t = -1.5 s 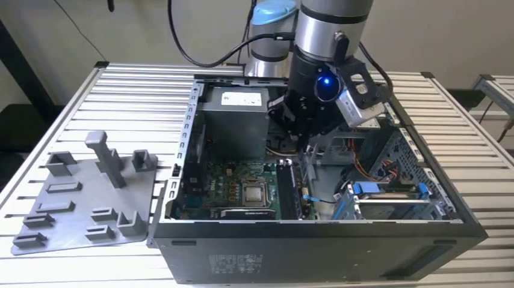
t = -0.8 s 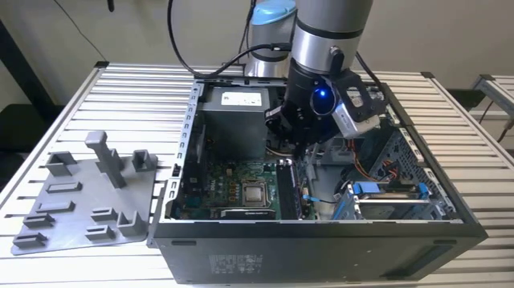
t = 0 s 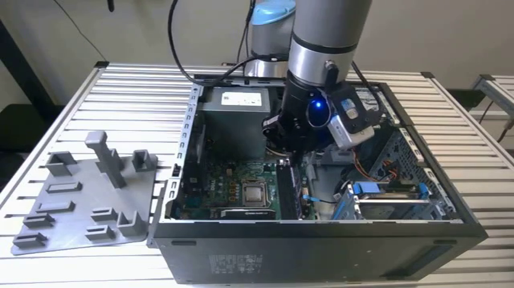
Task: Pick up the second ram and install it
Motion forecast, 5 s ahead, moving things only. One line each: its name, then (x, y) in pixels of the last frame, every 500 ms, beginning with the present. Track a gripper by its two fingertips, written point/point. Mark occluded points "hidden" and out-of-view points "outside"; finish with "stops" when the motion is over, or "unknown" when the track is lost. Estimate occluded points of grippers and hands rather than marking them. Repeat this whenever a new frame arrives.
RAM stick: (296, 168) (294, 171) (292, 174) (291, 176) (291, 176) (290, 179) (289, 181) (288, 183) (286, 185) stops
gripper: (297, 162)/(295, 163) (296, 166)/(294, 166) (295, 169)/(292, 169) (294, 170)/(291, 170) (293, 171)/(291, 171) (293, 173)/(291, 173) (292, 176)/(290, 176) (291, 179)/(289, 179) (290, 182)/(288, 182) stops

